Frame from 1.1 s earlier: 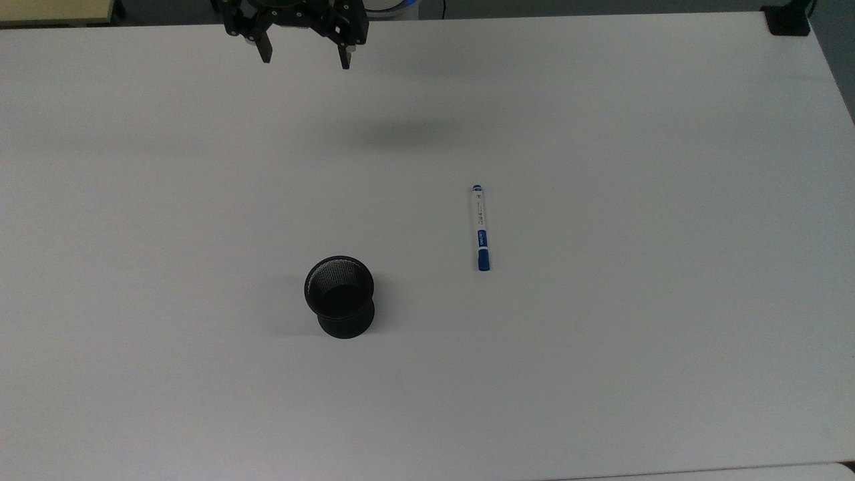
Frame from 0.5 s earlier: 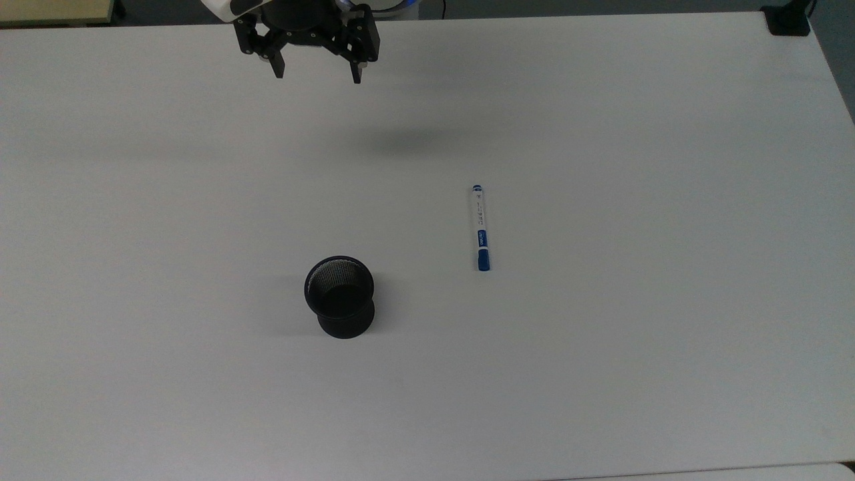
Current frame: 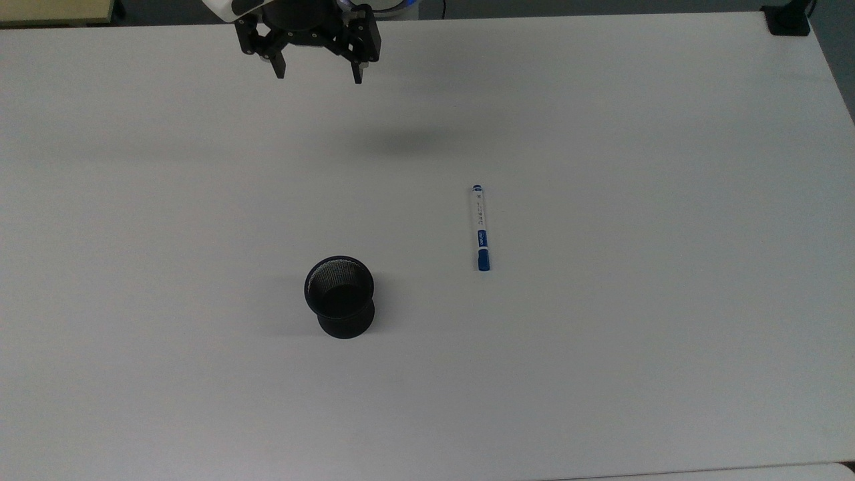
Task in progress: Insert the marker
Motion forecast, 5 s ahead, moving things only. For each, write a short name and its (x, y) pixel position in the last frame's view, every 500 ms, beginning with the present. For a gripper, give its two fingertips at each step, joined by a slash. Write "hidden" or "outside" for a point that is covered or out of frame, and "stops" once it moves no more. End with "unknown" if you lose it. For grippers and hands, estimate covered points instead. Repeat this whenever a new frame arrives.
blue and white marker: (481, 227) (481, 227) (481, 227) (481, 227) (481, 227) (481, 227) (481, 227) (489, 229) (490, 230) (487, 220) (440, 202)
gripper: (285, 74)/(355, 78) (311, 89)/(380, 91) (366, 145)/(431, 149) (394, 176)/(452, 178) (433, 213)/(481, 216) (447, 226)/(489, 228) (460, 245)/(499, 249) (486, 250)/(497, 251) (487, 251)/(497, 252) (488, 240)/(500, 241) (432, 208)/(446, 209)

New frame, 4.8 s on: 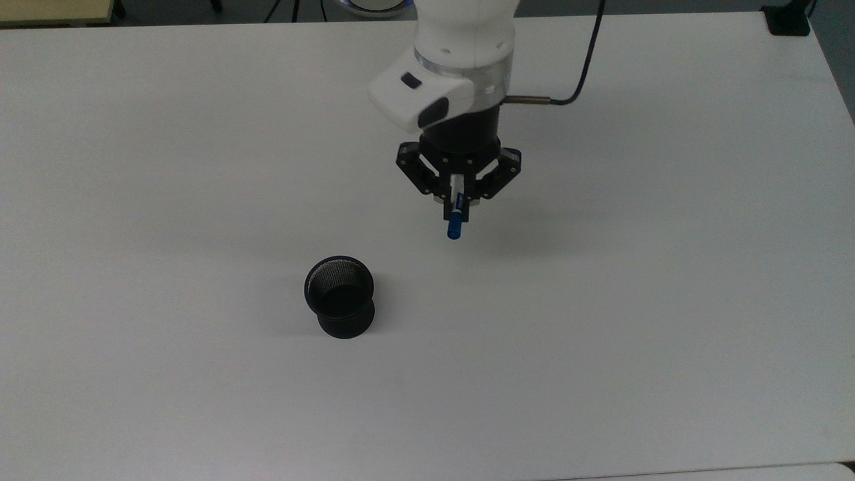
blue and white marker: (461, 202) (394, 203) (353, 242) (308, 260) (317, 280) (323, 288) (329, 298) (337, 301) stops
gripper: (452, 216)/(466, 217) (384, 208)/(399, 210) (339, 255)/(354, 256) (290, 272)/(304, 275) (304, 293)/(317, 294) (310, 300)/(323, 302) (320, 315)/(333, 316) (301, 316)/(337, 321) (280, 301)/(352, 314) (285, 241)/(358, 260) (363, 137)/(435, 150)

